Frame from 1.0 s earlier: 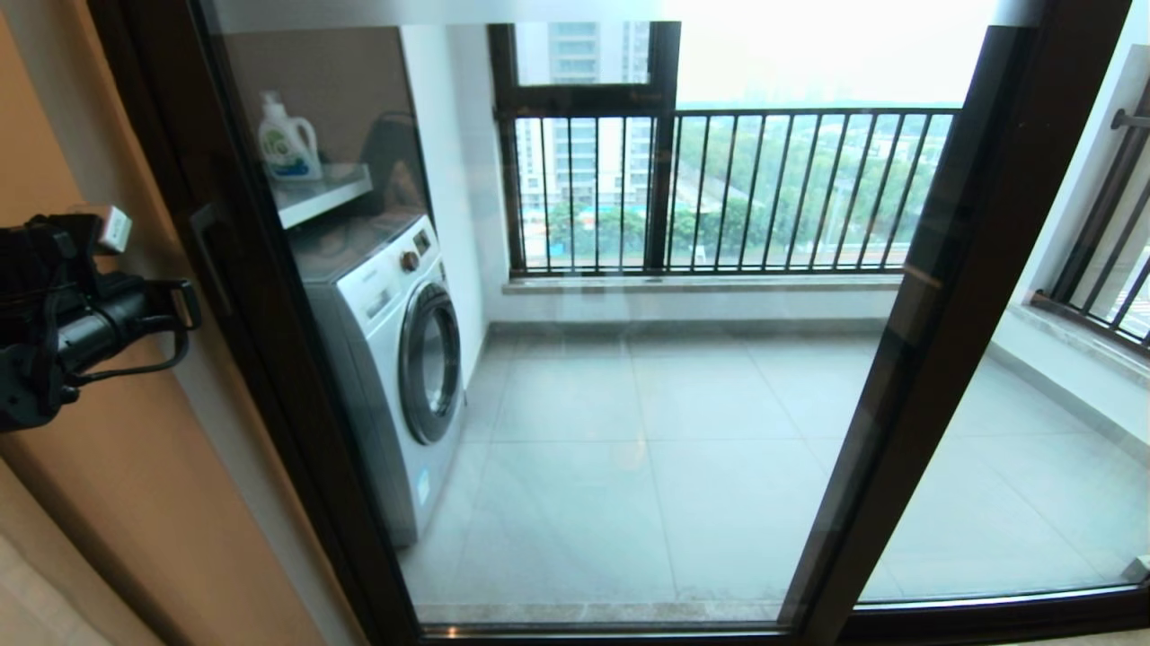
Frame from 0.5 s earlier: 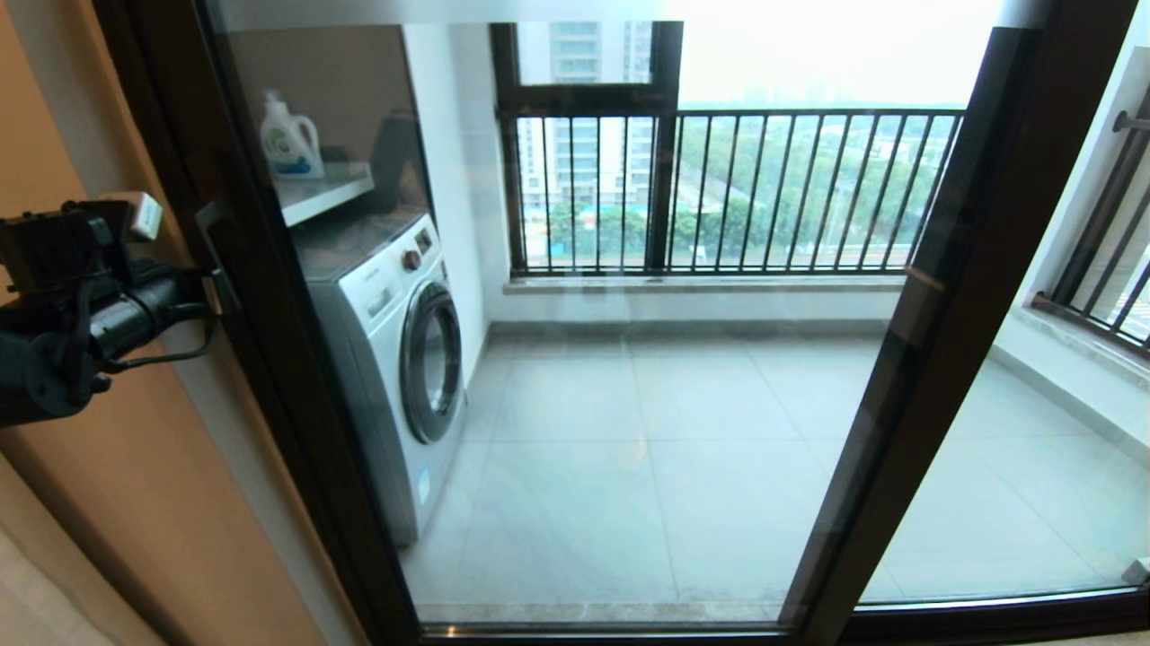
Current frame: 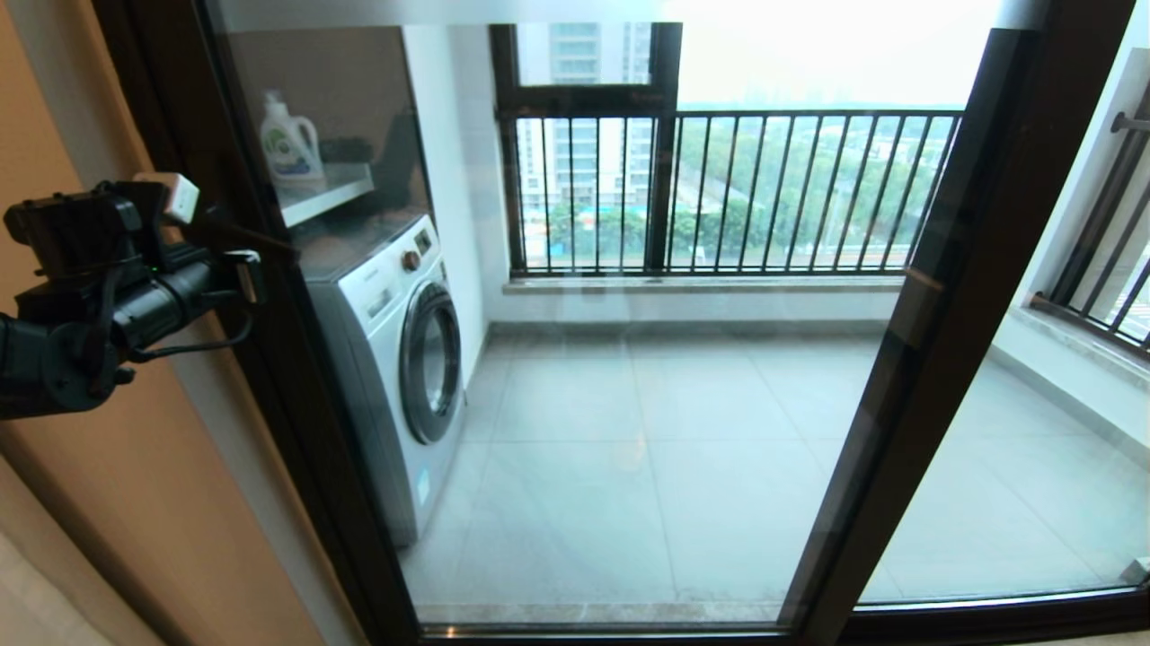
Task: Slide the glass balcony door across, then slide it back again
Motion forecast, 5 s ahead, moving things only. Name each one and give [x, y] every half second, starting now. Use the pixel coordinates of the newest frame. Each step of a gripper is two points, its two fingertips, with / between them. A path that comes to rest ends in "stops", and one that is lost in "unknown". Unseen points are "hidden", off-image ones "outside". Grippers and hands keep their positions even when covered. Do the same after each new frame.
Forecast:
black robot gripper: [257, 255]/[248, 253] [276, 236]/[267, 234] [284, 222]/[275, 222] [277, 234]/[268, 233] [270, 245]/[261, 244] [238, 283]/[229, 280] outside outside outside outside outside

